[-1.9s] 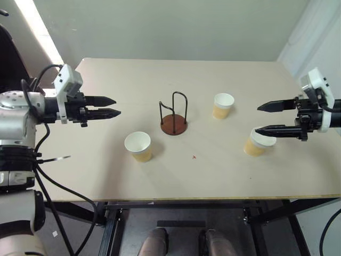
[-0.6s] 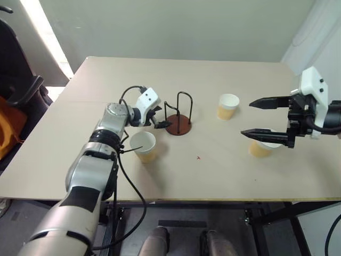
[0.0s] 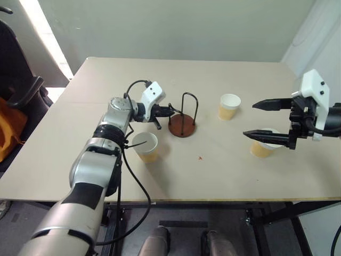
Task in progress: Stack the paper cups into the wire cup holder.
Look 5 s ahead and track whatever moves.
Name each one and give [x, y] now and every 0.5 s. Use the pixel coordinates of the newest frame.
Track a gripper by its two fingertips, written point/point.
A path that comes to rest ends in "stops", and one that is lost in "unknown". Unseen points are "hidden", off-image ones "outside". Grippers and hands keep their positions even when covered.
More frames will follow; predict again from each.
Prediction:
wire cup holder with wooden base: [183, 117] [207, 145] [209, 152] [211, 153] [209, 153] [207, 152] [205, 152] [204, 152] stops
yellow and white paper cup: [265, 143] [268, 145] [267, 143] [267, 143] [265, 143] [263, 142] [253, 113] [226, 124] [213, 135] [200, 149] [199, 149]
yellow and white paper cup: [229, 107] [231, 107] [229, 107] [229, 107] [227, 107] [224, 107] [222, 106] stops
yellow and white paper cup: [145, 147] [148, 148] [147, 148] [146, 148] [145, 148] [143, 148] [140, 150] [139, 150] [138, 151] stops
left gripper: [174, 111]/[175, 113] [198, 133]/[198, 135] [202, 138]/[201, 145] [196, 130]/[195, 152] [172, 117]/[171, 143] [171, 111]/[173, 142] [163, 108]/[167, 139] [158, 108]/[162, 139] [155, 109]/[160, 140] [152, 109]/[159, 138] [149, 102]/[159, 129]
right gripper: [252, 106]/[243, 133] [258, 130]/[257, 158] [256, 136]/[255, 165] [260, 135]/[257, 161] [273, 134]/[265, 154] [263, 141]/[257, 151] [259, 115]/[249, 122] [234, 125]/[227, 136] [220, 131]/[218, 144] [214, 126]/[222, 147] [216, 112]/[217, 130]

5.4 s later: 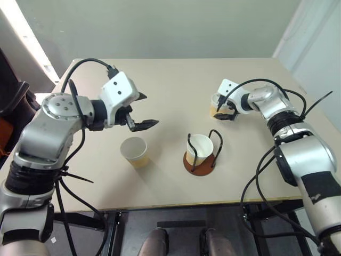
yellow and white paper cup: [220, 106] [221, 105] [225, 95] [217, 109] [209, 124] [200, 139] [195, 146] [195, 146] [196, 146] [201, 147] [205, 148]
yellow and white paper cup: [135, 152] [135, 152] [135, 152] [134, 152] [133, 152] [133, 151] [133, 151] [133, 151] [134, 148] [145, 122] [181, 120]
left gripper: [147, 97]/[159, 121] [148, 100]/[159, 125] [149, 103]/[159, 130] [152, 111]/[158, 139] [155, 118]/[157, 148] [154, 121]/[157, 150] [142, 127]/[141, 155] [137, 140]/[133, 164] [139, 150]/[137, 162] [145, 129]/[147, 133] [178, 128]/[179, 133]
right gripper: [218, 100]/[214, 116] [219, 103]/[216, 112] [224, 94]/[220, 99] [219, 110]/[215, 117] [215, 125]/[210, 134] [206, 133]/[207, 145] [193, 120]/[199, 145] [185, 112]/[189, 143] [188, 117]/[191, 147] [217, 123]/[222, 155] [256, 119]/[257, 153]

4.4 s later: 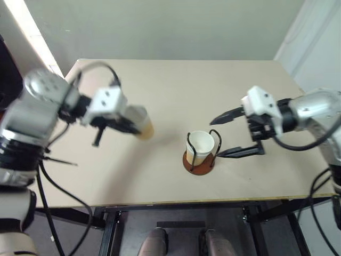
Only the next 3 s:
wire cup holder with wooden base: [201, 154] [204, 154] [208, 155] [210, 156] [211, 156] [208, 155] [208, 156]
yellow and white paper cup: [199, 150] [203, 151] [207, 152] [209, 153] [210, 153] [207, 152] [207, 153]
yellow and white paper cup: [200, 147] [204, 147] [208, 148] [210, 149] [211, 149] [208, 148] [208, 149]
yellow and white paper cup: [138, 122] [174, 121] [209, 119] [215, 130] [215, 141] [210, 145] [210, 146]
left gripper: [139, 130]/[141, 133] [172, 128]/[172, 133] [205, 126]/[204, 133] [210, 136]/[209, 142] [216, 140]/[207, 150] [206, 120]/[196, 135] [128, 120]/[127, 133]
right gripper: [209, 124]/[215, 155] [248, 120]/[250, 153] [287, 116]/[286, 151] [291, 121]/[287, 156] [292, 123]/[287, 157] [282, 119]/[278, 151] [280, 114]/[276, 140]

